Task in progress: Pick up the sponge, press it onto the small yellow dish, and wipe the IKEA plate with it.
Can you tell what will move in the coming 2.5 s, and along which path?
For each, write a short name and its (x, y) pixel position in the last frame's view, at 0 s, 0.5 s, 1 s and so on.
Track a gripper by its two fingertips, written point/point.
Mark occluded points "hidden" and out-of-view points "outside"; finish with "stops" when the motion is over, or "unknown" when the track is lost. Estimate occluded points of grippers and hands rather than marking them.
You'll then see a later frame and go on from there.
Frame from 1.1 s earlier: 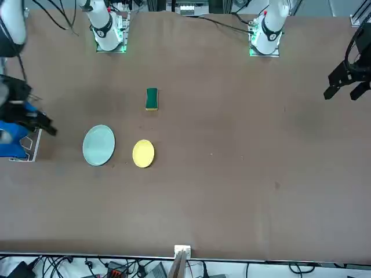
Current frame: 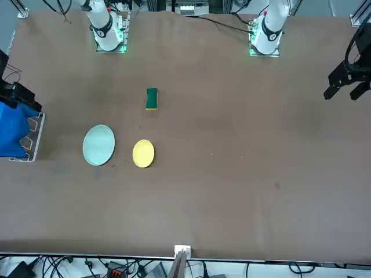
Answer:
left gripper: (40, 109)/(15, 106) (45, 109)/(21, 105) (51, 108)/(26, 104) stops

